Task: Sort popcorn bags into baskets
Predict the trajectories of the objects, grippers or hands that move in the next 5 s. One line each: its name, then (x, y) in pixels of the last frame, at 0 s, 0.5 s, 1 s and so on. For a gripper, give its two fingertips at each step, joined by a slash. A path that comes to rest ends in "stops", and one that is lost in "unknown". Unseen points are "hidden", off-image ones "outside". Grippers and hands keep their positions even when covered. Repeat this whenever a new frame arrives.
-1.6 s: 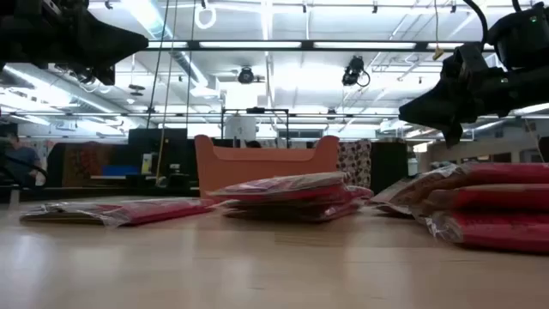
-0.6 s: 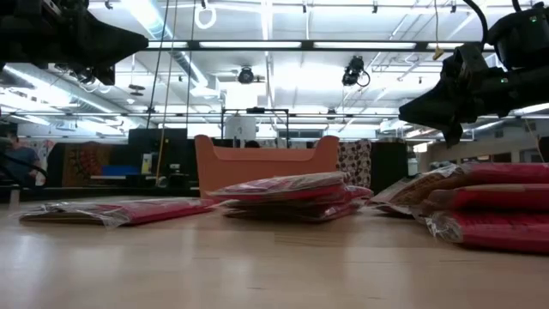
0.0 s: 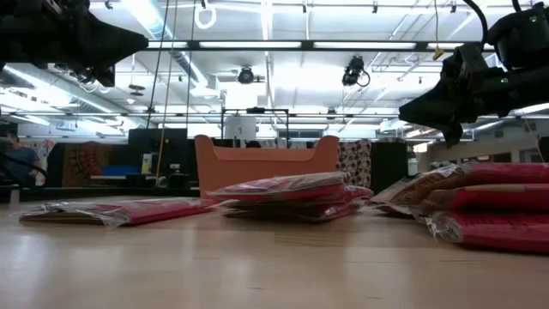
red popcorn bag: (280, 186) (280, 186) (280, 186) (280, 186) (280, 186) (280, 186) (282, 186) (287, 162) (292, 122) (279, 63) (281, 100)
robot's left gripper: (148, 41)/(147, 39) (143, 5)/(142, 2) outside (219, 58)/(216, 48) (267, 109)/(257, 104) (291, 144)/(274, 170) (288, 167)/(273, 211) (272, 183)/(264, 206) (274, 81)/(274, 81) (266, 35)/(266, 35) (268, 76)/(268, 76)

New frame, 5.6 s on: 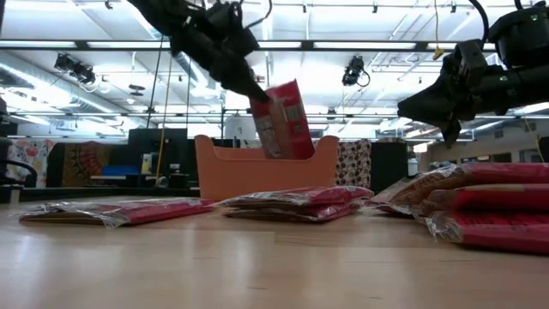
red popcorn bag: (282, 123) (276, 149) (267, 157) hidden hidden hidden hidden hidden hidden hidden hidden
red popcorn bag: (295, 197) (295, 197) (295, 197) (295, 197) (295, 197) (295, 197) (295, 197) (293, 198) (288, 196) (282, 182) (274, 153)
robot's left gripper: (270, 100)/(270, 100) (270, 120)/(269, 121) (264, 123)/(262, 128) (239, 129)/(236, 134) (265, 112)/(263, 116) (294, 120)/(297, 117) (348, 125)/(365, 132) (335, 175)/(352, 191) (299, 200)/(303, 213) (278, 169)/(278, 169) (264, 79)/(264, 79)

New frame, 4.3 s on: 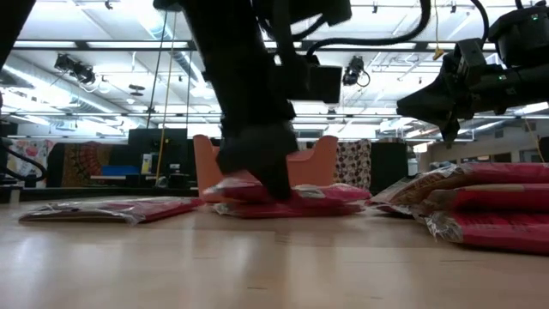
red popcorn bag: (286, 193) (277, 164) (268, 136) (267, 131) (271, 156) (266, 168) (263, 166) (263, 151) (257, 161) (262, 167) hidden
robot's left gripper: (285, 200)/(285, 201) (271, 97)/(271, 97) (263, 87)/(263, 87) (271, 112)/(271, 112) (272, 139)/(272, 138) (264, 155)/(264, 154) (262, 159)/(262, 158) (263, 134)/(263, 134) (259, 144)/(260, 141) (258, 156)/(261, 152) (265, 145)/(267, 143)

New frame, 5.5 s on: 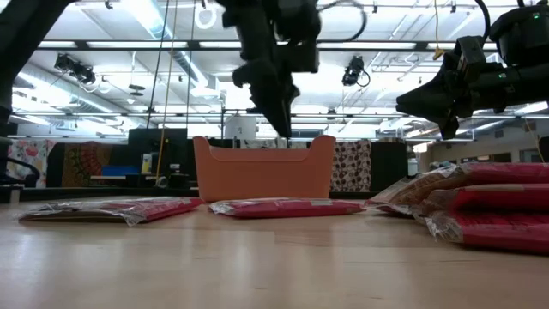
red popcorn bag: (287, 208) (287, 208) (287, 208) (286, 208) (277, 203) (248, 176) (253, 126) (265, 118) (270, 150) (255, 176) hidden
red popcorn bag: (113, 210) (113, 210) (113, 210) (113, 210) (109, 210) (94, 209) (90, 209) stops
robot's left gripper: (290, 136)/(287, 135) (271, 163)/(268, 166) (312, 161)/(316, 174) (303, 189)/(305, 211) (278, 215)/(276, 224) (251, 144)/(250, 144) (255, 77)/(255, 77) (263, 86)/(263, 86) (273, 133)/(273, 133) (261, 166)/(261, 163) (269, 125)/(268, 123)

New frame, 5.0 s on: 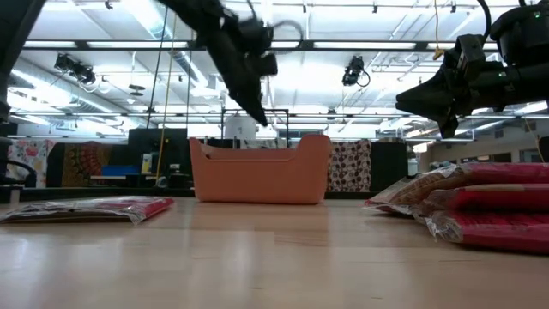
red popcorn bag: (88, 209) (88, 209) (88, 209) (88, 209) (88, 209) (88, 209) (82, 209) (117, 196) (182, 170) (208, 184) (210, 203)
robot's left gripper: (269, 125)/(268, 123) (205, 134)/(194, 129) (169, 153)/(152, 152) (175, 184)/(155, 182) (171, 194)/(149, 190) (170, 210)/(147, 206) (158, 218)/(140, 214) (162, 198)/(161, 198) (194, 137)/(194, 137) (223, 91)/(223, 91) (201, 152)/(188, 154)

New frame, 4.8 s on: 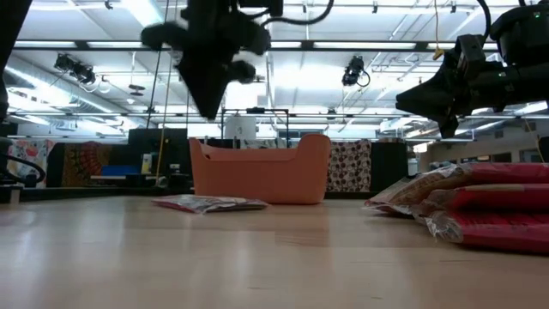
red popcorn bag: (210, 203) (210, 203) (210, 203) (214, 202) (225, 187) (243, 149) (262, 102) (259, 116) hidden hidden hidden
robot's left gripper: (212, 122)/(208, 121) (176, 180)/(152, 188) (171, 193)/(149, 205) (165, 204)/(155, 211) (156, 193)/(156, 193) (219, 123)/(219, 123) (221, 89)/(221, 89) (225, 101)/(225, 101) (219, 142)/(219, 142) (231, 150)/(230, 151) (297, 120)/(294, 120)

